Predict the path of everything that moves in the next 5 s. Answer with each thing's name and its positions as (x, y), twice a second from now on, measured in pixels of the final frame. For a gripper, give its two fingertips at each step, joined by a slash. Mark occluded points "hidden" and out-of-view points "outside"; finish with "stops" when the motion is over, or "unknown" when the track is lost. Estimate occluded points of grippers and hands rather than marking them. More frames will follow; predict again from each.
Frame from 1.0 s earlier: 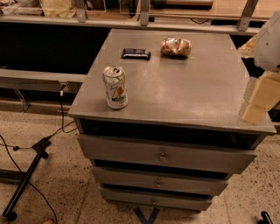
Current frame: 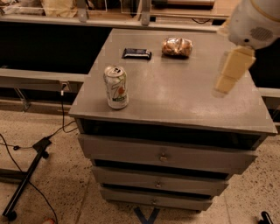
robot gripper: (218, 95)/(218, 31) (216, 91)/(222, 33) (214, 87)/(227, 34) (212, 77)/(225, 33) (208, 53)/(213, 29) (197, 38)/(204, 16) (189, 34)/(196, 13) (188, 38)/(195, 16) (187, 52)/(194, 28) (184, 58)/(191, 34) (179, 64)/(186, 40)

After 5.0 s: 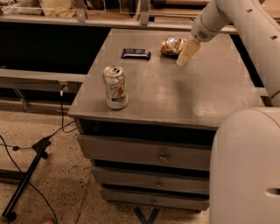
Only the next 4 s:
crushed orange can: (176, 47) (176, 47) (176, 47) (175, 47) (171, 46) (169, 45) (167, 43) (170, 36) (174, 29)
robot gripper: (179, 64)/(186, 40) (176, 66)/(183, 41) (173, 65)/(180, 41) (173, 63)/(180, 41) (175, 59)/(179, 43) (173, 58)/(178, 43) (172, 56)/(177, 40) (174, 51)/(180, 34) (178, 45)/(183, 28)

